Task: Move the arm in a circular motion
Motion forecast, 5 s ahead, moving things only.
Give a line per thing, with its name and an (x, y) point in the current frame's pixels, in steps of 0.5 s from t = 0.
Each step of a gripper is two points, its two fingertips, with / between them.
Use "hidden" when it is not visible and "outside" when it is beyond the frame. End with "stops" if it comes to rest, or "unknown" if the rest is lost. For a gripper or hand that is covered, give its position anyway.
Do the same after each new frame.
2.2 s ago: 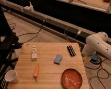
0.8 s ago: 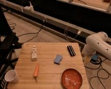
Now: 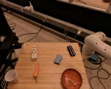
robot's right gripper: (84, 58)/(83, 56) (80, 53)/(80, 52) (68, 51)/(68, 50) (59, 55)/(59, 55) (69, 63)/(68, 63) (83, 62)/(83, 61) (79, 52)/(78, 52) (68, 51)/(67, 50) (62, 60)/(62, 59) (72, 65)/(72, 64) (83, 58)/(83, 58)

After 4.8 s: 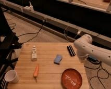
robot's right gripper: (82, 62)/(81, 61) (79, 53)/(79, 52) (67, 50)/(67, 49) (65, 59)/(64, 58) (78, 63)/(77, 62) (83, 56)/(83, 55) (72, 51)/(72, 50) (64, 55)/(63, 55) (70, 63)/(70, 63) (83, 62)/(82, 61) (78, 54)/(78, 54)

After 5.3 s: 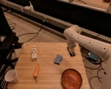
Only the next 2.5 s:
robot's right gripper: (70, 53)/(70, 52) (62, 57)/(62, 56) (69, 63)/(68, 62) (79, 58)/(79, 57) (68, 55)/(67, 54) (61, 60)/(60, 59)

